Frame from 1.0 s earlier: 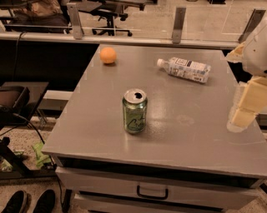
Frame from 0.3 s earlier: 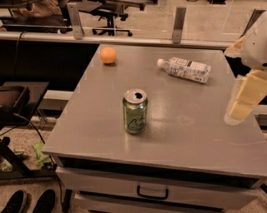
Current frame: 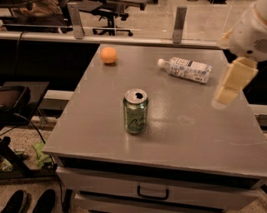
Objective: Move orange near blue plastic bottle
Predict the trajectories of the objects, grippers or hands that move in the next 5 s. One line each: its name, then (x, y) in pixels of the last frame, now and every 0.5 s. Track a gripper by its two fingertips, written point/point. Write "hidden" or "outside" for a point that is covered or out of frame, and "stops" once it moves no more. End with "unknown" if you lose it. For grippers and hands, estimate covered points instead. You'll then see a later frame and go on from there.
robot gripper: (217, 105)/(218, 44) (193, 83)/(203, 33) (171, 70)/(184, 27) (149, 64)/(162, 27) (130, 66)/(143, 32) (117, 68)/(129, 37) (108, 67)/(119, 39) (101, 66)/(111, 40) (99, 64)/(107, 42) (102, 63)/(106, 47) (104, 61)/(108, 49)

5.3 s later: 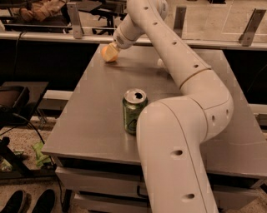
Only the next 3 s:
orange: (109, 54) (122, 56) (135, 58) (145, 60) (149, 62) (152, 63) (150, 61)
robot gripper: (106, 59)/(108, 50) (119, 62)/(122, 52) (132, 64)/(135, 54) (142, 66)/(145, 56) (147, 68)/(149, 58) (149, 69)/(152, 59) (147, 68)/(150, 57)

